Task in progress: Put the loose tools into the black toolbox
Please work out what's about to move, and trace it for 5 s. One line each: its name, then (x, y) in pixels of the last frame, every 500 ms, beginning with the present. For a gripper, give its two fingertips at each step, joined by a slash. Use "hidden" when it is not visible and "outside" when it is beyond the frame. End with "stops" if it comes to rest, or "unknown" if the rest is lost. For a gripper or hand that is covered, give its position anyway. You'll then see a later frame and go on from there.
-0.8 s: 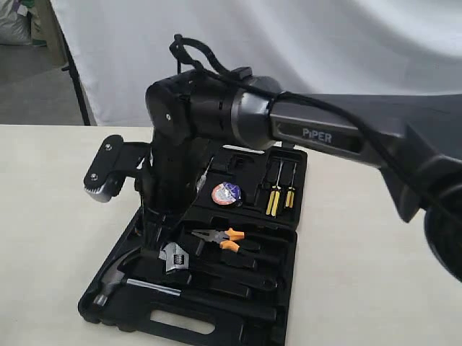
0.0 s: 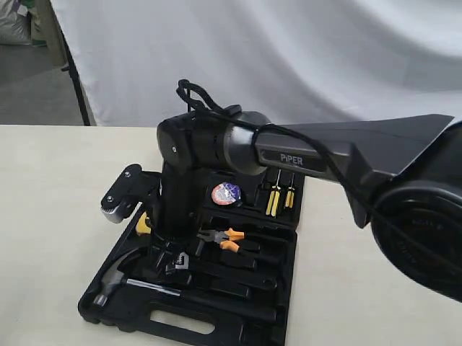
black toolbox: (206, 244) (206, 244) (206, 244) (196, 235) (179, 221) stops
adjustable wrench: (209, 267) (209, 267) (209, 267) (201, 257) (188, 240) stops
robot's right gripper: (171, 257)/(171, 257) (181, 212)/(181, 212) (307, 247)/(307, 247) (301, 227)/(301, 227) (267, 165)/(267, 165) outside outside outside outside outside outside

